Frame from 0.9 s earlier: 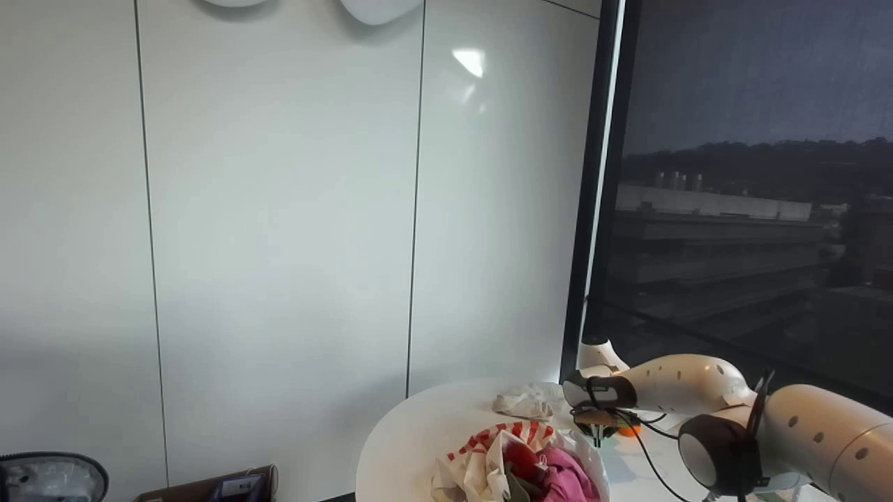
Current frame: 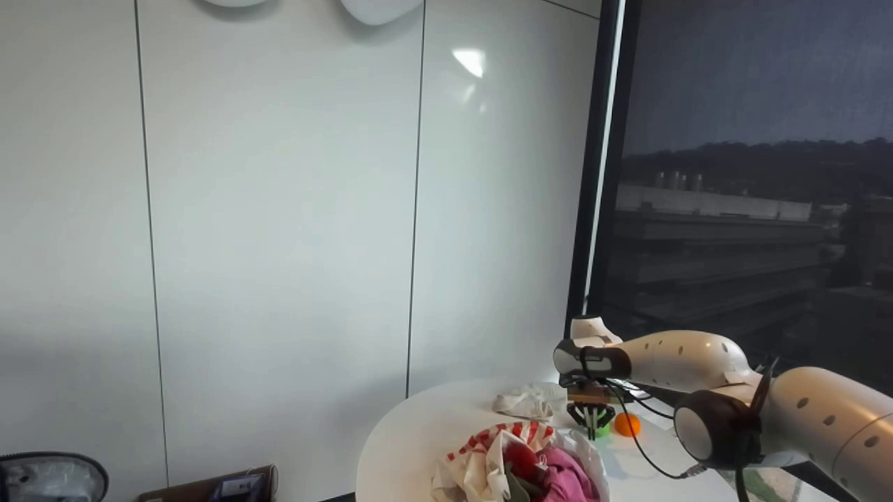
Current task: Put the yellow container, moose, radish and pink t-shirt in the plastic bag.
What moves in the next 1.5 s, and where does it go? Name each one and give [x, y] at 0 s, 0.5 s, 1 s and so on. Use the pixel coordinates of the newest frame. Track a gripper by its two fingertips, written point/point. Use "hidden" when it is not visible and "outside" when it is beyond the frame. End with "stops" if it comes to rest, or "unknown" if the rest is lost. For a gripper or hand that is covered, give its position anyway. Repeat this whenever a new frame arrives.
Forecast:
gripper: [596, 439]/[593, 438] [592, 419]/[589, 419] [604, 399]/[581, 398] [616, 401]/[582, 401]

